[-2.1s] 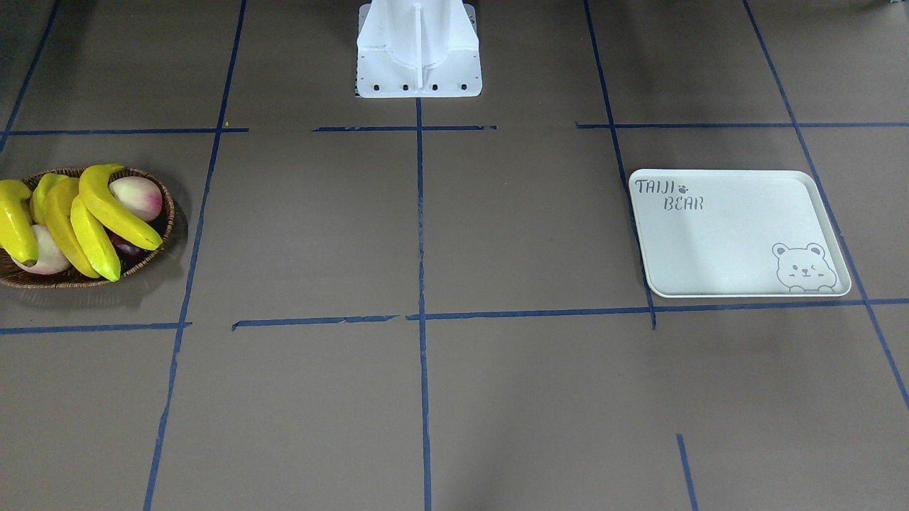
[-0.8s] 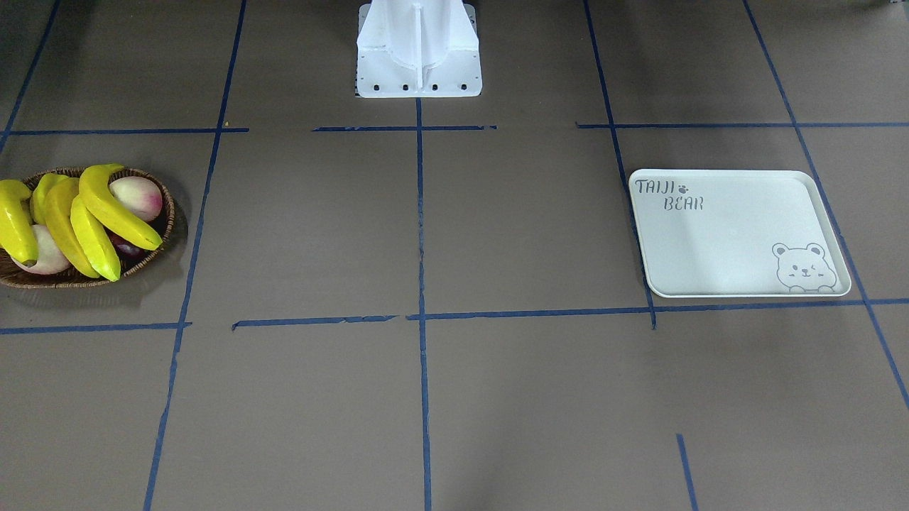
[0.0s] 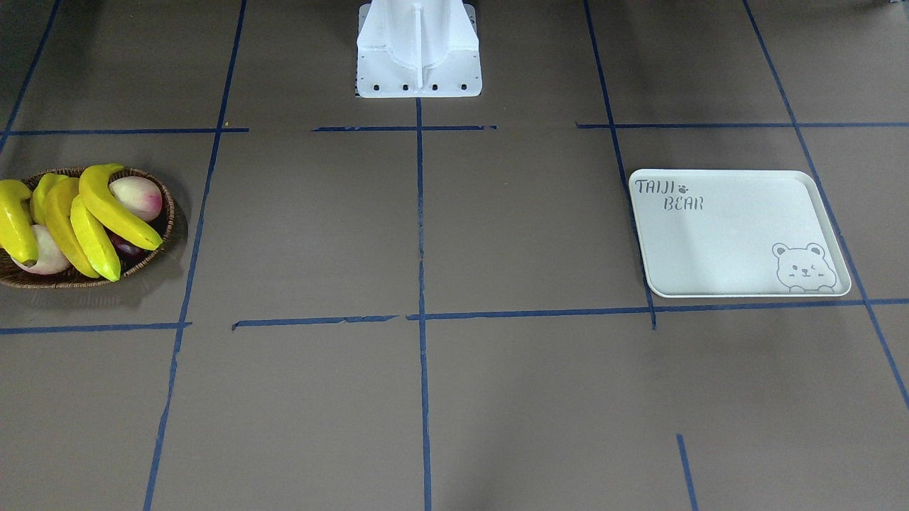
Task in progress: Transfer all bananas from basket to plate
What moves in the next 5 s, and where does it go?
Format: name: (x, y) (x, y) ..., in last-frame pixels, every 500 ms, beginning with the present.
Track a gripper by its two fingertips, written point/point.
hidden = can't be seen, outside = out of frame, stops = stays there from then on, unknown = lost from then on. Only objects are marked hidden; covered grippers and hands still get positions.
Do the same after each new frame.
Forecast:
robot's right gripper: outside outside outside (0, 172)/outside (22, 178)/outside (29, 186)/outside (33, 191)/outside (28, 196)/outside (14, 192)/outside outside outside

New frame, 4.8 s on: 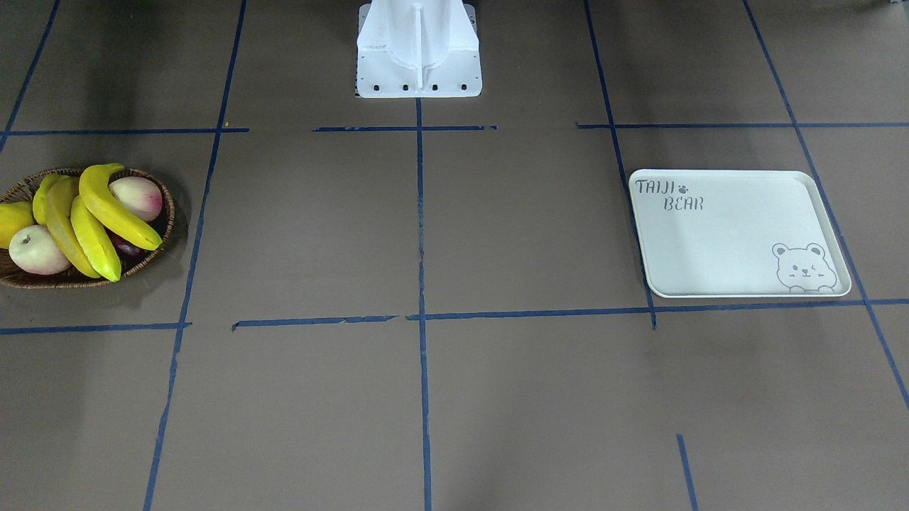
yellow banana: hidden (88, 213) (179, 193) (284, 169) (388, 146) (424, 133) (430, 128) (432, 126) (430, 125) (429, 124) (501, 162)
robot's left gripper: outside outside (888, 185)/(861, 181) (830, 201)/(800, 189) (725, 215)/(700, 202) (548, 185)/(530, 170) (474, 156)/(451, 139) (447, 148)/(423, 129) (436, 147)/(417, 132) (428, 145)/(417, 137) (450, 166)/(439, 160)
robot's right gripper: outside (102, 178)/(80, 185) (286, 162)/(265, 169) (392, 125)/(373, 136) (426, 117)/(408, 128) (443, 103)/(424, 115) (448, 98)/(429, 110) (449, 97)/(430, 108) (448, 97)/(430, 109) (454, 91)/(422, 111) (456, 75)/(411, 105)

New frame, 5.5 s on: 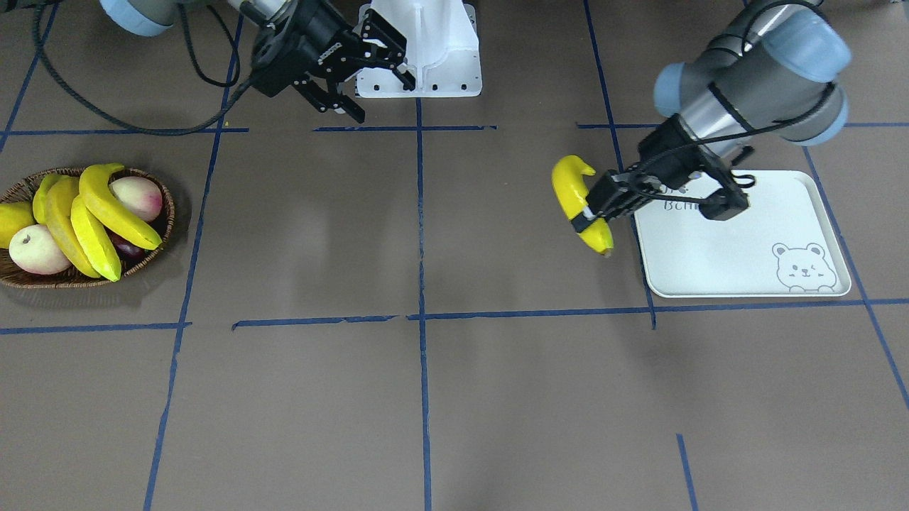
yellow banana: (578, 204) (728, 211) (780, 205) (787, 216) (777, 233) stops
robot's left gripper: (582, 227)/(571, 226) (740, 230)/(727, 230) (799, 224)/(783, 226) (807, 224)/(786, 226) (820, 218)/(778, 222) (821, 208)/(782, 210) (819, 192)/(778, 193) stops
robot's right gripper: (413, 88)/(366, 118) (324, 156)/(273, 177) (275, 190)/(217, 207) (264, 195)/(206, 211) (242, 200)/(183, 216) (169, 204)/(107, 223) (92, 190)/(29, 207) (94, 166)/(38, 183) (102, 162)/(48, 179) (118, 163)/(66, 180) (124, 170)/(73, 186)

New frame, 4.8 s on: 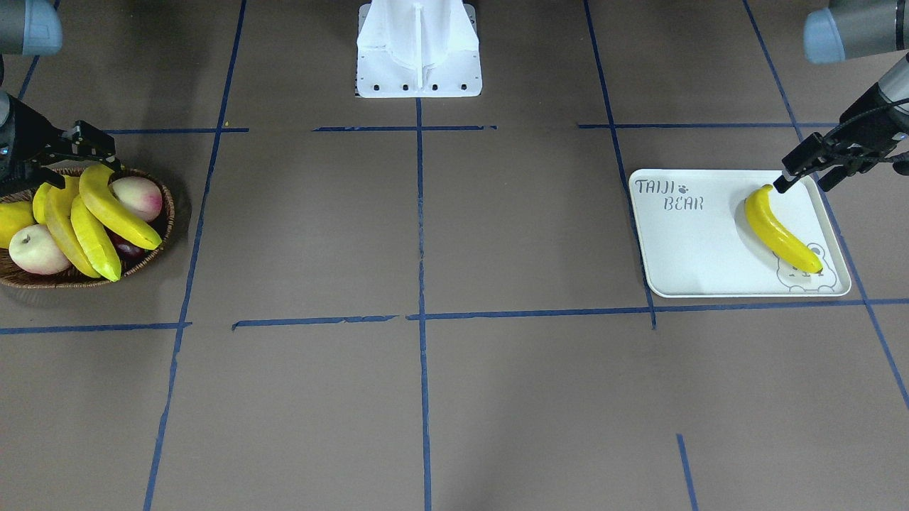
yellow banana: (115, 209) (115, 209) (115, 209) (117, 205) (119, 202) (121, 199) (229, 182) (347, 163) (376, 154) (399, 146) (406, 143)
robot's left gripper: (819, 188)/(778, 190) (819, 189)/(778, 189) (819, 188)/(777, 189) (817, 185)/(776, 185) (811, 181)/(770, 181) (767, 179)/(732, 175) (654, 163)/(628, 157) (530, 150)/(502, 145) (472, 152)/(439, 149) (438, 148)/(403, 144) (417, 160)/(383, 158)
robot's right gripper: (120, 168)/(69, 184) (128, 172)/(77, 188) (127, 174)/(79, 189) (119, 180)/(94, 188) (108, 177)/(86, 184) (120, 167)/(96, 174) (230, 157)/(207, 163) (358, 130)/(336, 137) (399, 114)/(377, 122) (408, 111)/(386, 119) (408, 111)/(386, 119)

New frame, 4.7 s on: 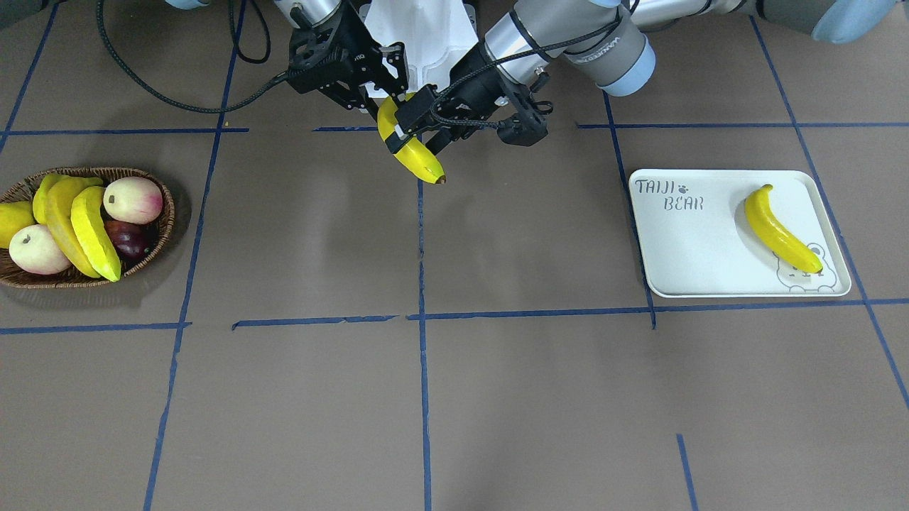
yellow banana: (406, 143) (406, 142) (446, 155) (491, 171) (536, 186) (623, 195) (718, 201) (727, 213) (736, 225) (740, 231) (740, 231)
robot's left gripper: (428, 151)/(392, 148) (413, 164)/(386, 163) (407, 168)/(393, 167) (419, 180)/(406, 181) (513, 216)/(498, 219) (643, 224)/(629, 227) (722, 227)/(707, 230) (745, 231)/(729, 236) (756, 225)/(712, 239) (729, 232)/(686, 246) (685, 232)/(645, 248)
robot's right gripper: (408, 111)/(386, 119) (408, 111)/(386, 119) (414, 105)/(376, 119) (417, 82)/(368, 103) (361, 86)/(310, 107) (239, 144)/(183, 160) (189, 183)/(131, 196) (187, 188)/(129, 200) (171, 190)/(113, 201) (113, 182)/(52, 194) (66, 170)/(8, 182)

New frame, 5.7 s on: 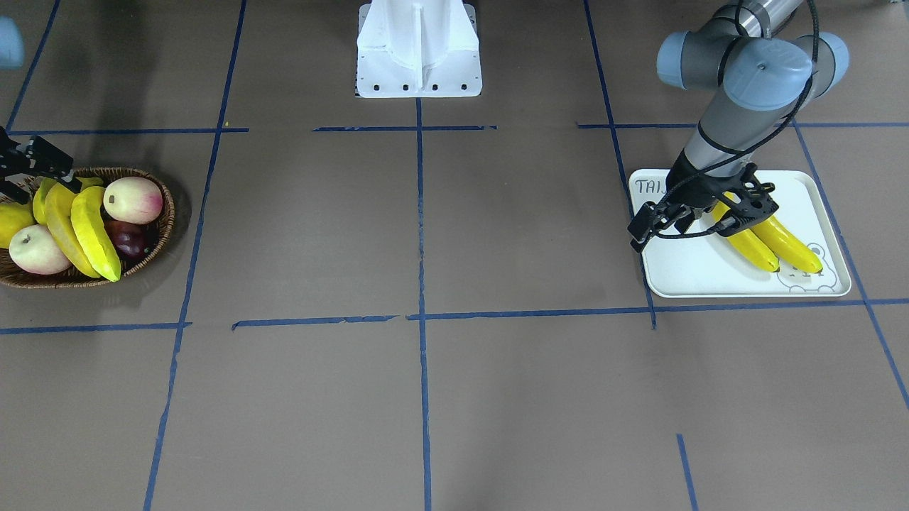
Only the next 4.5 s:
yellow banana: (67, 226) (69, 228) (72, 229) (63, 227) (50, 223) (96, 217) (208, 207) (321, 198) (396, 190) (407, 186)
small yellow banana: (92, 234) (103, 227) (114, 219) stops
robot's left gripper: (676, 231)/(636, 248) (675, 230)/(635, 246) (675, 229)/(635, 245) (675, 230)/(635, 245) (673, 229)/(633, 244) (646, 227)/(607, 242) (575, 209)/(542, 217) (497, 184)/(466, 187) (455, 188)/(422, 192) (428, 192)/(393, 197)
robot's right gripper: (81, 191)/(33, 202) (86, 196)/(40, 206) (81, 201)/(54, 207) (72, 201)/(52, 206) (31, 187)/(12, 195) (111, 200)/(93, 210) (270, 196)/(251, 205) (362, 168)/(344, 178) (401, 155)/(382, 166) (409, 152)/(391, 163)

